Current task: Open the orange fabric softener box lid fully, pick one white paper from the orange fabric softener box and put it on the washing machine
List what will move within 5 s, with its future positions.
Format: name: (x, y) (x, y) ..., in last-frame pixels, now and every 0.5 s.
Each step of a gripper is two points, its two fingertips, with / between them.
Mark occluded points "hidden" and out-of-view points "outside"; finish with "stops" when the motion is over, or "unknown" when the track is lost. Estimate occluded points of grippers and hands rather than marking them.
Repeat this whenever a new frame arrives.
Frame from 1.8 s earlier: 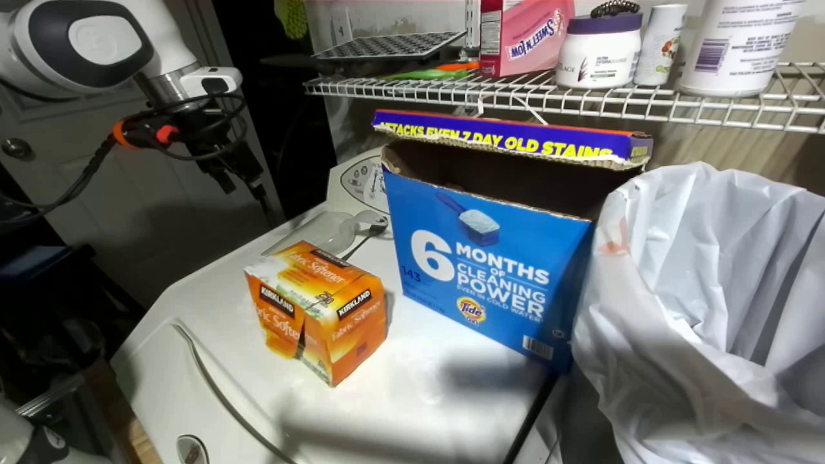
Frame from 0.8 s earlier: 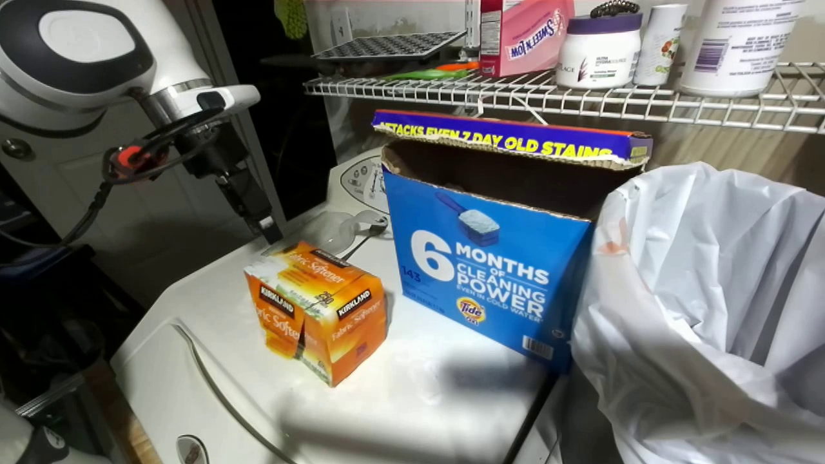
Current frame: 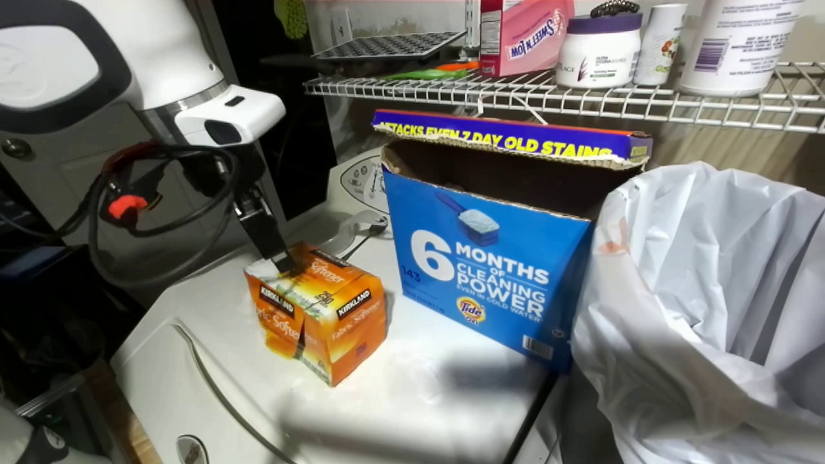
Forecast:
orange fabric softener box: (317, 311) (317, 311) (317, 311) (317, 311) (317, 311) (317, 311) (317, 311) (317, 310) (319, 308) (323, 305) (329, 297)
gripper: (288, 268)/(275, 237) (266, 310)/(249, 263) (251, 335)/(231, 285) (282, 349)/(246, 307) (284, 368)/(246, 324) (287, 361)/(248, 319) (290, 352)/(251, 312) (293, 349)/(254, 310) (296, 362)/(262, 323) (305, 354)/(269, 318) (312, 336)/(274, 300)

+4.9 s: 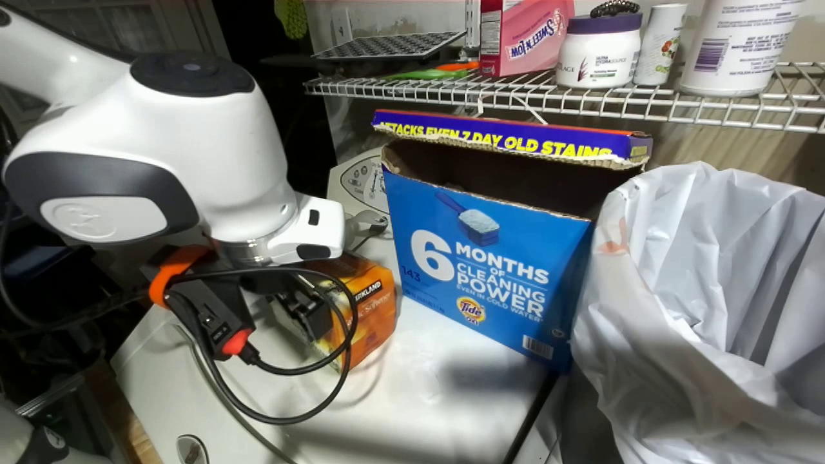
orange fabric softener box: (329, 298) (331, 294) (331, 292) (333, 285) (335, 279) (336, 278) (336, 279) (335, 284) (334, 283) (328, 281) (316, 284)
gripper: (313, 337)/(275, 302) (311, 321)/(274, 285) (307, 294)/(275, 254) (319, 257)/(289, 218) (330, 214)/(299, 182) (337, 198)/(306, 171) (327, 230)/(295, 205) (309, 253)/(280, 237) (293, 266)/(281, 262) (278, 274)/(274, 273) (260, 282)/(253, 281)

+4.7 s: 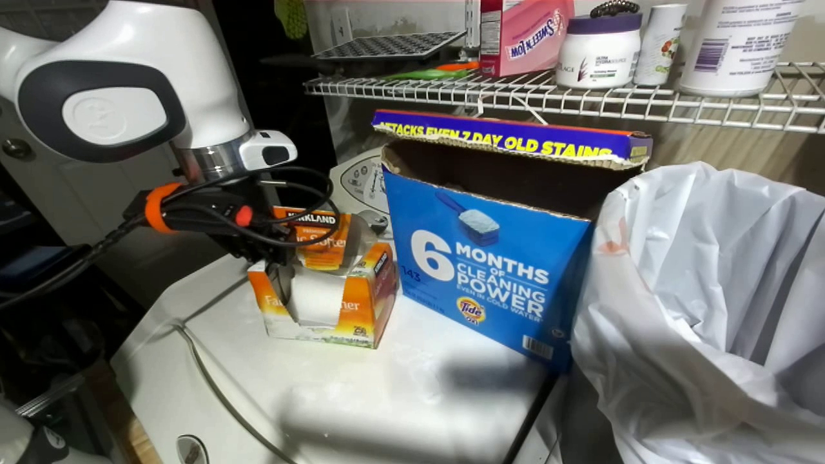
gripper: (271, 277)/(268, 276) (266, 280)/(250, 278) (280, 270)/(243, 259) (299, 239)/(261, 221) (306, 202)/(272, 181) (312, 174)/(277, 153) (313, 192)/(279, 172) (332, 208)/(296, 196) (335, 219)/(298, 211) (329, 239)/(290, 229) (333, 217)/(295, 210)

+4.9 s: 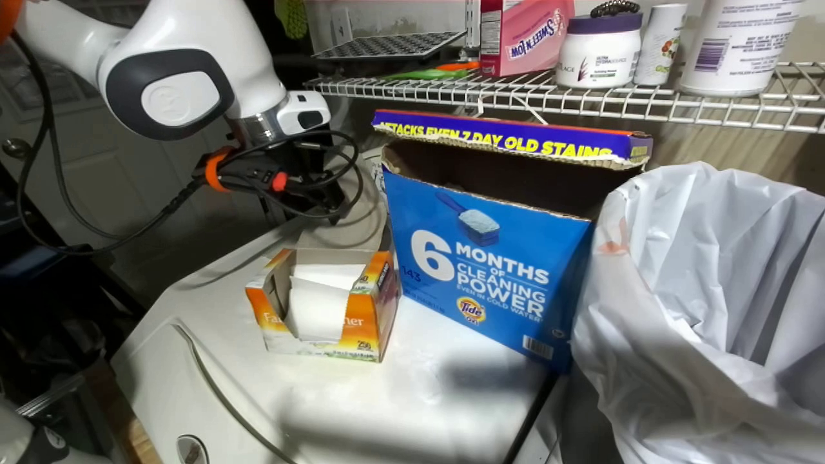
gripper: (334, 222)/(295, 214) (313, 213)/(280, 197) (279, 244)/(266, 213) (280, 274)/(284, 234) (285, 285)/(289, 244) (296, 315)/(305, 266) (304, 322)/(314, 272) (315, 323)/(323, 281) (328, 310)/(331, 294) (335, 297)/(335, 296) (340, 266)/(340, 265)

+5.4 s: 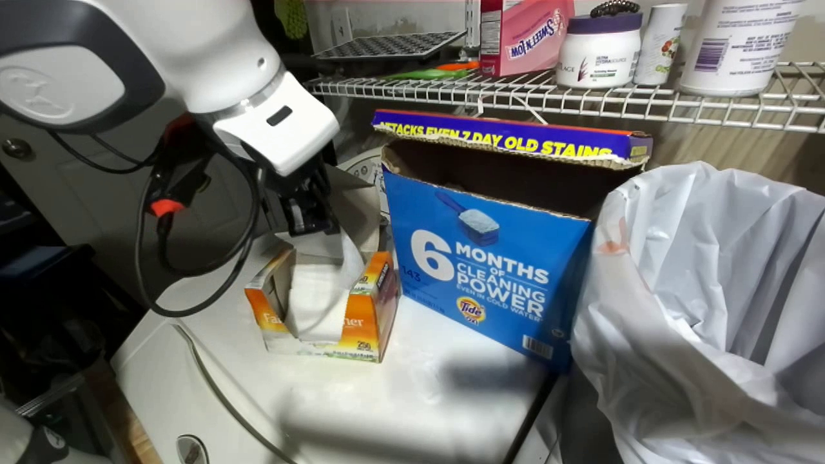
white paper sheet: (324, 268) (330, 237) (356, 245) (341, 253) (350, 267) (381, 301) (421, 313) (433, 317) (438, 302) (426, 292) (421, 305)
gripper: (334, 234)/(334, 234) (332, 206)/(332, 205) (329, 206)/(330, 205) (308, 219)/(308, 218) (311, 228)/(311, 227) (350, 256)/(351, 256) (395, 281)/(395, 281) (418, 289)/(418, 288) (436, 292)/(425, 265) (430, 298)/(412, 245) (407, 331)/(395, 275)

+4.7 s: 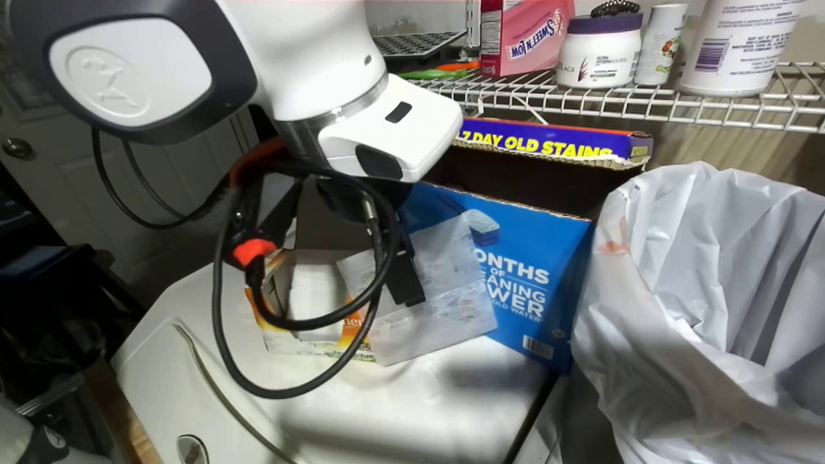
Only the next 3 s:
white paper sheet: (420, 290) (421, 313) (422, 336) (423, 357) (425, 363) (427, 368) (428, 371)
gripper: (415, 302)/(399, 246) (411, 350)/(399, 292) (433, 368)/(427, 309) (378, 315)/(379, 263) (398, 303)/(396, 247) (399, 237)/(391, 187) (316, 200)/(332, 155)

